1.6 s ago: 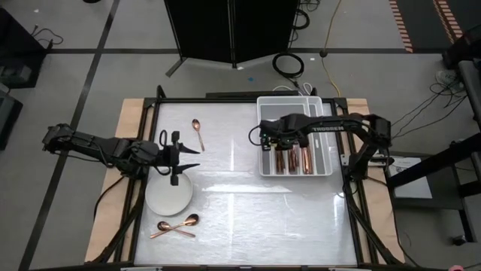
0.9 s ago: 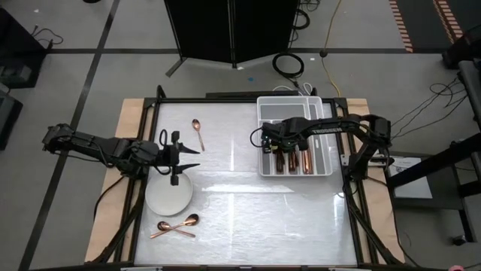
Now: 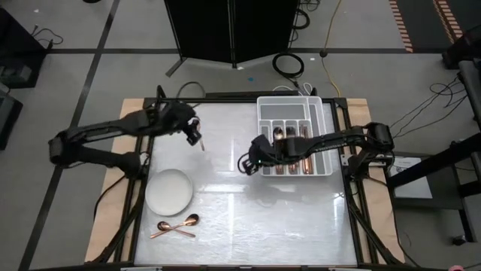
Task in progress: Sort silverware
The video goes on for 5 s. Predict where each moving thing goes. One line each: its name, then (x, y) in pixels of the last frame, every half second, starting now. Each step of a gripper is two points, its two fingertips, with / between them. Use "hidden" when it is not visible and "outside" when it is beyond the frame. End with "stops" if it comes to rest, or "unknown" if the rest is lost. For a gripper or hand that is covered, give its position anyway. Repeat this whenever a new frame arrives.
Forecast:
small copper spoon: (198, 133) (198, 133) (198, 133) (198, 133) (199, 134) (203, 136) (219, 138) (244, 141) (265, 145) (277, 147) (277, 147)
robot's left gripper: (193, 116)/(198, 123) (193, 129)/(199, 134) (193, 131)/(200, 133) (196, 136)/(203, 138) (197, 137)/(200, 138) (202, 138)/(202, 138) (212, 140)/(212, 140) (243, 144)/(243, 144) (264, 150)/(264, 150) (278, 147)/(278, 147) (278, 147)/(279, 146)
robot's right gripper: (251, 159)/(257, 156) (245, 173)/(250, 169) (245, 176)/(249, 171) (245, 174)/(249, 169) (245, 174)/(249, 169) (247, 178)/(251, 173) (254, 177)/(258, 172) (279, 171)/(285, 167) (279, 175)/(284, 171) stops

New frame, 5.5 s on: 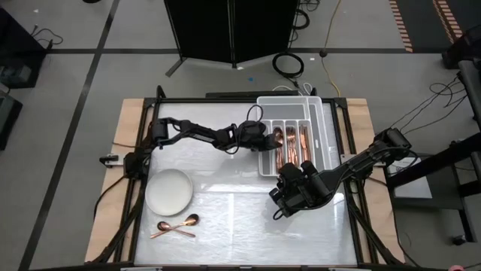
small copper spoon: (174, 229) (174, 229) (174, 229) (174, 229) (174, 229) (174, 229) (174, 229) (181, 229) (192, 207) (202, 188) (206, 187)
robot's left gripper: (277, 146)/(281, 145) (261, 139)/(265, 142) (196, 179)/(196, 188) (180, 228)/(176, 238) (181, 233)/(177, 242) (180, 229)/(177, 238) (179, 232)/(177, 235) (184, 231)/(183, 231) (196, 213)/(196, 213) (208, 186)/(208, 186) (211, 189)/(211, 189)
robot's right gripper: (278, 178)/(283, 174) (279, 185)/(284, 180) (277, 188)/(282, 183) (275, 189)/(280, 184) (269, 191)/(274, 187) (269, 191)/(274, 187) (269, 192)/(273, 187) (267, 190)/(272, 185) (258, 193)/(262, 188) (232, 200)/(234, 193) (227, 194)/(231, 179)

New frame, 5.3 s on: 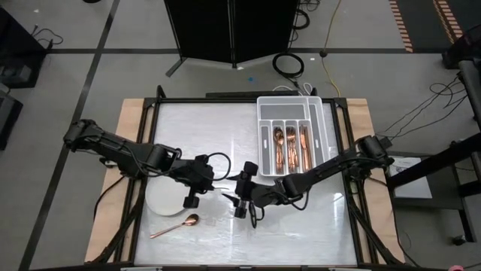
small copper spoon: (208, 187) (208, 185) (207, 183) (222, 171) (240, 157) (268, 137) (270, 132) (277, 133) (280, 137) (280, 141) (279, 142)
robot's left gripper: (213, 189)/(213, 189) (213, 188)/(213, 188) (213, 185)/(213, 185) (214, 182)/(214, 184) (208, 149)/(208, 156) (189, 152)/(187, 160) (189, 155)/(188, 163) stops
robot's right gripper: (222, 193)/(226, 179) (221, 190)/(224, 179) (222, 186)/(223, 182) (222, 183)/(222, 182) (247, 160)/(247, 160) (280, 148)/(280, 148) (279, 140)/(279, 140) (291, 144)/(291, 144) (288, 137)/(288, 137) (287, 147)/(287, 147) (277, 149)/(279, 149)

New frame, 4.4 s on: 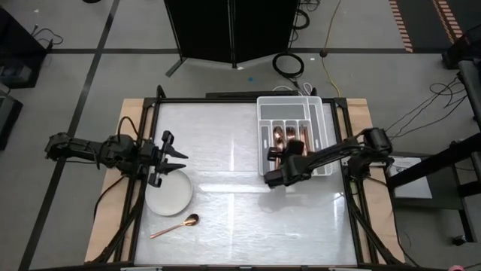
robot's left gripper: (188, 158)/(186, 166) (188, 158)/(187, 166) (188, 157)/(186, 165) (186, 156)/(184, 164) (181, 199)/(177, 204) (177, 225)/(176, 231) (178, 227)/(177, 234) (178, 225)/(178, 231) (178, 224)/(178, 231) (177, 222)/(177, 228) (178, 227)/(178, 228)
robot's right gripper: (288, 145)/(288, 145) (279, 149)/(281, 149) (274, 151)/(277, 151) (271, 152)/(279, 150) (237, 174)/(243, 169) (237, 182)/(242, 176) (237, 181)/(243, 175) (237, 181)/(243, 175) (237, 180)/(243, 174) (237, 178)/(243, 172) (236, 175)/(242, 169)

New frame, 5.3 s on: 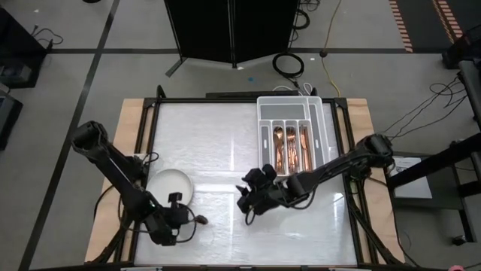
large copper spoon: (185, 222) (192, 188) (198, 189) (203, 192) (207, 193) (218, 175) (246, 148) (275, 148) (280, 148) stops
robot's left gripper: (187, 224)/(187, 224) (198, 187)/(198, 187) (202, 189)/(202, 189) (201, 194)/(201, 194) (208, 193)/(208, 193) (206, 176)/(204, 186) (188, 165)/(185, 179) (184, 167)/(181, 181) stops
robot's right gripper: (237, 185)/(242, 178) (224, 200)/(228, 191) (208, 194)/(211, 184) (204, 190)/(207, 180) (202, 191)/(203, 182) (209, 175)/(209, 175) (249, 138)/(249, 138) (268, 139)/(268, 139) (276, 137)/(276, 137) (277, 134)/(280, 135) (276, 132)/(281, 132)

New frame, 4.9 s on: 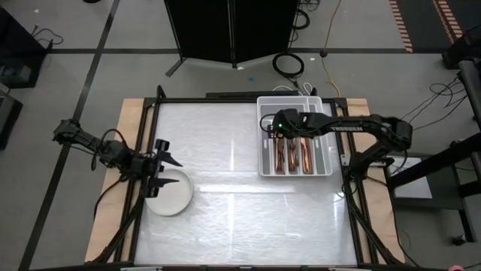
robot's left gripper: (182, 167)/(178, 181) (180, 166)/(177, 180) (180, 166)/(177, 180) (180, 166)/(177, 180) (180, 166)/(177, 180) (178, 153)/(176, 167) (173, 142)/(173, 155) (178, 147)/(178, 159) (175, 138)/(177, 149) (180, 141)/(181, 152) (188, 144)/(188, 154)
robot's right gripper: (278, 131)/(283, 131) (275, 141)/(275, 141) (277, 139)/(277, 139) (275, 145)/(275, 145) (280, 132)/(280, 132) (267, 138)/(267, 138) (254, 165)/(254, 165) (266, 168)/(266, 168) (283, 149)/(283, 149) (287, 149)/(287, 149) (286, 154)/(286, 154)

